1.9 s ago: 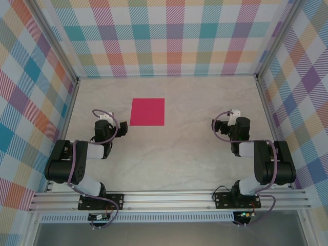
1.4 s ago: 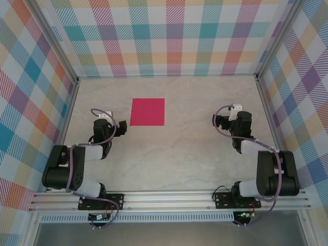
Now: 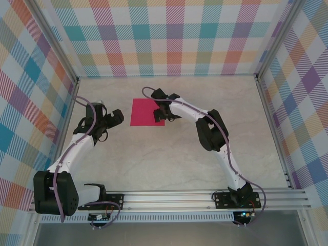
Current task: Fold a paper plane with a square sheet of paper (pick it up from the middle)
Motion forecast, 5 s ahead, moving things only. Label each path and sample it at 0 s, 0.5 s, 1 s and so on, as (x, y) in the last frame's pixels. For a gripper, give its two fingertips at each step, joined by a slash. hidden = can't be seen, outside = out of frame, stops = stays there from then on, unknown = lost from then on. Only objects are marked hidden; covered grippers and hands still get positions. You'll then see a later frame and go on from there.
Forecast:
red square sheet of paper: (148, 112) (167, 134) (169, 136) (170, 137) (170, 137) (167, 136) (161, 134) (163, 137) stops
robot's left gripper: (102, 122)/(119, 115) (103, 122)/(119, 115) (103, 124)/(118, 114) (104, 125)/(119, 115) (105, 126)/(120, 116) (117, 135)/(127, 126) (134, 134)/(141, 127) (151, 139)/(155, 136) (159, 137)/(159, 137) (160, 136)/(160, 136) (161, 135)/(161, 135)
robot's right gripper: (160, 119)/(176, 115) (181, 141)/(196, 134) (169, 131)/(187, 129) (162, 137)/(179, 137) (164, 137)/(179, 137) (164, 137)/(171, 137) (159, 132)/(162, 133) (164, 136)/(166, 137) (165, 139)/(168, 140) (167, 138)/(175, 140) (167, 137)/(174, 138)

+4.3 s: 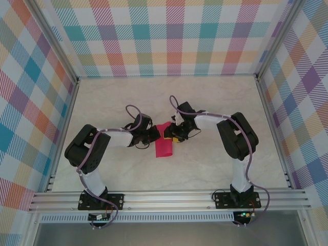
robot's left gripper: (159, 136)/(159, 136) (161, 135)/(161, 135) (157, 135)/(160, 134) (151, 133)/(157, 130) (151, 133)/(157, 131) (155, 133)/(160, 131) (159, 135)/(162, 134) (160, 134)/(163, 132) (161, 136)/(163, 135) stops
robot's right gripper: (165, 138)/(171, 140) (166, 137)/(175, 139) (169, 138)/(174, 139) (171, 139)/(174, 139) (171, 139)/(174, 140) (172, 139)/(174, 139) (172, 138)/(175, 139) (172, 138)/(175, 139) (172, 138)/(175, 139) (172, 135)/(177, 137) (169, 135)/(172, 136)

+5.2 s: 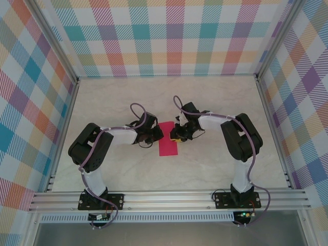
robot's right gripper: (171, 139)/(173, 140) (173, 139)/(175, 140) (173, 146)/(175, 147) (174, 152)/(176, 152) (174, 150)/(176, 151) (169, 140)/(172, 140) (170, 136)/(173, 137) (169, 129)/(171, 130) (170, 128)/(172, 129) (169, 123)/(171, 124) (170, 124)/(172, 125)

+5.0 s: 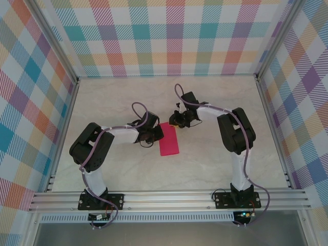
robot's left gripper: (161, 137)/(162, 136) (161, 136)/(162, 136) (168, 132)/(170, 131) (174, 128)/(175, 127) (174, 127)/(176, 127) (174, 127)/(175, 127) (175, 127)/(176, 127) (177, 121)/(178, 121) (176, 123)/(177, 123) stops
robot's right gripper: (170, 124)/(172, 125) (174, 141)/(174, 141) (174, 142)/(174, 142) (174, 142)/(174, 142) (174, 143)/(174, 143) (175, 152)/(175, 152) (178, 150)/(178, 150) (181, 144)/(181, 144) (178, 143)/(179, 143) (173, 137)/(173, 137) (173, 138)/(173, 139)

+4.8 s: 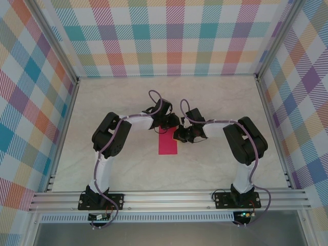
robot's left gripper: (176, 124)/(178, 123) (176, 125)/(178, 124) (176, 124)/(177, 124) (175, 124)/(177, 124) (164, 117)/(174, 113) (129, 131)/(143, 124) (124, 142)/(139, 133) (129, 141)/(144, 133) (139, 144)/(150, 137) (149, 146)/(157, 142) (151, 147)/(158, 142)
robot's right gripper: (173, 138)/(173, 139) (173, 139)/(173, 139) (175, 150)/(175, 150) (177, 153)/(179, 153) (183, 137)/(196, 139) (179, 128)/(195, 130) (166, 128)/(182, 128) (162, 131)/(176, 130) (163, 133)/(173, 132) (167, 132)/(173, 132) (168, 131)/(173, 132)

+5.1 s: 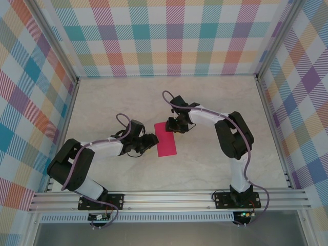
robot's left gripper: (151, 147)/(158, 142) (150, 146)/(156, 142) (152, 147)/(159, 143) (155, 149)/(162, 144) (158, 152)/(164, 148) (159, 152)/(165, 148) (159, 144)/(164, 140) (160, 143)/(161, 143) (159, 141)/(159, 141) (163, 133)/(163, 133) (157, 131)/(157, 131)
robot's right gripper: (168, 131)/(174, 132) (160, 126)/(168, 126) (162, 127)/(170, 127) (163, 126)/(171, 127) (163, 126)/(171, 127) (163, 126)/(171, 127) (163, 126)/(171, 127) (165, 127)/(173, 129) (173, 130)/(180, 132) (176, 133)/(181, 134) (181, 129)/(187, 131)

